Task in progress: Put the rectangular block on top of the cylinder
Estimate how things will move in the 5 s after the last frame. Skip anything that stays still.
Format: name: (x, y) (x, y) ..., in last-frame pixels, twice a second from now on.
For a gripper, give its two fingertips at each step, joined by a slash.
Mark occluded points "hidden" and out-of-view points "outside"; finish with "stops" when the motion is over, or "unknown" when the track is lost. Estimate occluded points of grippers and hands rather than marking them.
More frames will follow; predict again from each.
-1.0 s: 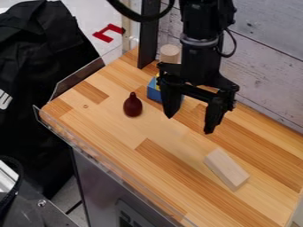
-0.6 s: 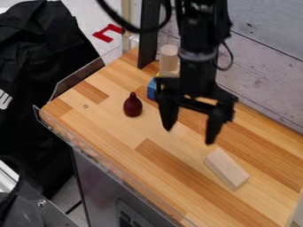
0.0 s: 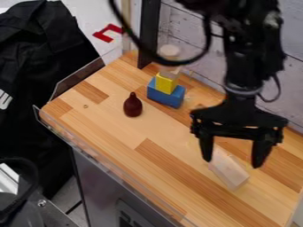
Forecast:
rectangular wooden block: (227, 169) (227, 169) (227, 169) (227, 169) (227, 169) (220, 157) (213, 144) (205, 122) (197, 63) (194, 42) (188, 36)
black robot gripper: (207, 161)/(256, 167) (221, 166)/(265, 162) (220, 169)/(260, 160) (210, 171)/(246, 161) (211, 177)/(244, 163) (204, 165)/(236, 152) (197, 152)/(228, 142) (189, 131)/(220, 121) (180, 72)/(213, 63) (181, 55)/(210, 43) (175, 48)/(203, 36)

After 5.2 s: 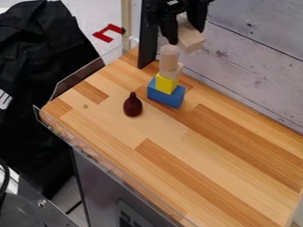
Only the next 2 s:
rectangular wooden block: (186, 34) (180, 37) (176, 41) (175, 44) (175, 46)
black robot gripper: (173, 45)/(201, 33) (169, 48)/(195, 37) (166, 53)/(191, 43) (165, 55)/(190, 46) (165, 56)/(190, 47)

